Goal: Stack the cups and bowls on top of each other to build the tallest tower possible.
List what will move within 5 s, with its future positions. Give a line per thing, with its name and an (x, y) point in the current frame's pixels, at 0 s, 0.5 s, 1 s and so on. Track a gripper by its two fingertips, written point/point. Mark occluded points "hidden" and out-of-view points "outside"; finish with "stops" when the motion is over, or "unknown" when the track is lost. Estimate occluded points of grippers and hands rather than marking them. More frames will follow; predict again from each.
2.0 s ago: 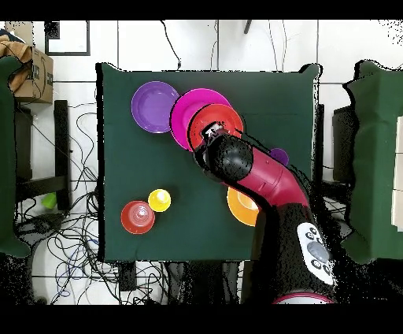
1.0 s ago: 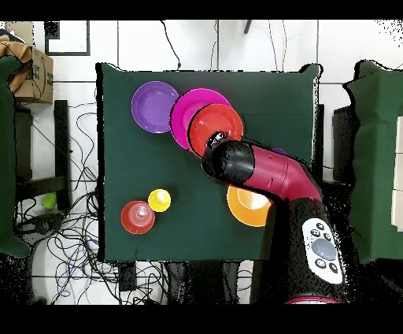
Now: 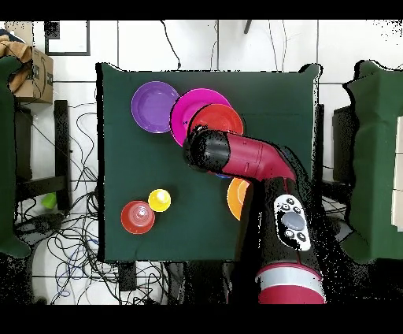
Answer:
large red bowl: (216, 131) (215, 131) (210, 128) (205, 126) (206, 128) (212, 129) (212, 129) (214, 131) stops
gripper: (207, 133)/(218, 140) (206, 132)/(217, 139) (201, 126)/(212, 133) (198, 125)/(209, 132) (196, 126)/(207, 133) (195, 124)/(206, 131) (195, 118)/(206, 125) (195, 116)/(206, 124) (193, 119)/(205, 126) (189, 123)/(200, 130) (192, 121)/(204, 128)

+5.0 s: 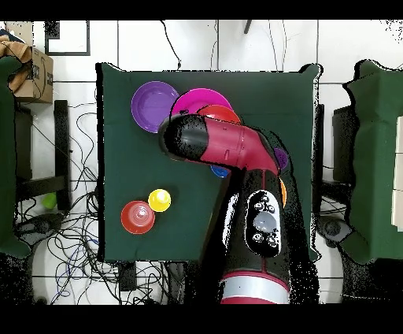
large red bowl: (215, 132) (215, 132) (215, 132) (215, 132) (215, 132) (215, 132) (209, 128) (209, 123) (212, 117) (214, 114) (214, 113)
gripper: (196, 120)/(208, 128) (211, 121)/(223, 129) (212, 121)/(223, 129) (207, 118)/(218, 126) (206, 121)/(217, 129) (205, 121)/(215, 129) (194, 123)/(205, 130) (194, 122)/(205, 129) (196, 117)/(207, 124) (198, 113)/(209, 120) (197, 112)/(208, 120)

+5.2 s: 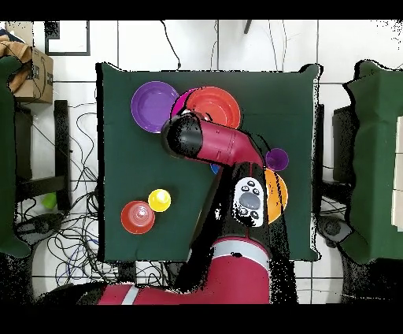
large red bowl: (213, 113) (211, 117) (206, 124) (205, 121) (211, 119) (221, 118) (221, 122) (221, 120) (222, 115) (224, 112) (225, 113)
wide pink bowl: (203, 120) (203, 120) (203, 120) (203, 120) (203, 120) (203, 120) (203, 120) (203, 120) (205, 122) (208, 125) (210, 128)
gripper: (196, 114)/(207, 121) (190, 126)/(201, 134) (184, 132)/(195, 140) (184, 132)/(195, 140) (182, 134)/(193, 142) (177, 136)/(189, 144) (175, 133)/(187, 142) (181, 135)/(193, 143) (204, 133)/(214, 142) (211, 132)/(220, 141) (203, 131)/(213, 139)

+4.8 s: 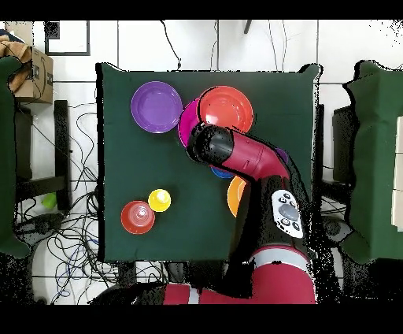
gripper: (206, 131)/(215, 140) (201, 130)/(211, 139) (198, 128)/(208, 136) (178, 131)/(190, 140) (173, 131)/(186, 140) (204, 132)/(214, 142) (209, 132)/(220, 142) (211, 117)/(221, 127) (216, 102)/(227, 113) (220, 96)/(230, 106) (216, 98)/(225, 107)

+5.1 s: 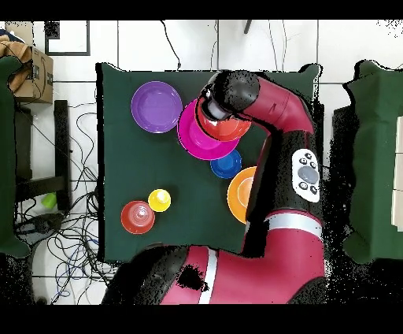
large red bowl: (224, 114) (224, 114) (224, 114) (224, 114) (222, 113) (225, 114) (225, 117) (223, 120) (221, 121) (213, 123) (202, 128)
gripper: (215, 98)/(225, 107) (211, 102)/(221, 111) (208, 111)/(218, 120) (207, 113)/(217, 123) (202, 116)/(213, 125) (209, 121)/(219, 130) (212, 127)/(222, 136) (211, 129)/(221, 137) (209, 129)/(219, 138) (197, 131)/(207, 139) (180, 133)/(191, 140)

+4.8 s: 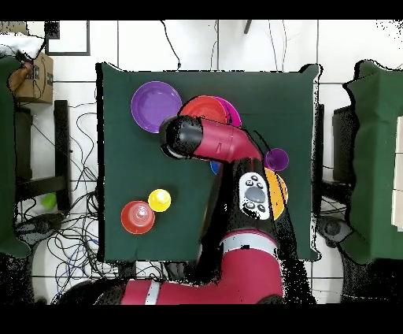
large red bowl: (205, 124) (199, 134) (203, 126) (202, 136) (207, 140) (209, 141) (210, 142) (211, 142) (212, 142) (215, 142) (216, 137)
gripper: (184, 132)/(195, 139) (178, 135)/(189, 141) (184, 133)/(195, 140) (197, 128)/(207, 136) (219, 126)/(229, 135) (224, 128)/(233, 137) (224, 130)/(234, 139) (225, 129)/(234, 138) (226, 127)/(235, 136) (228, 122)/(238, 131) (229, 118)/(239, 127)

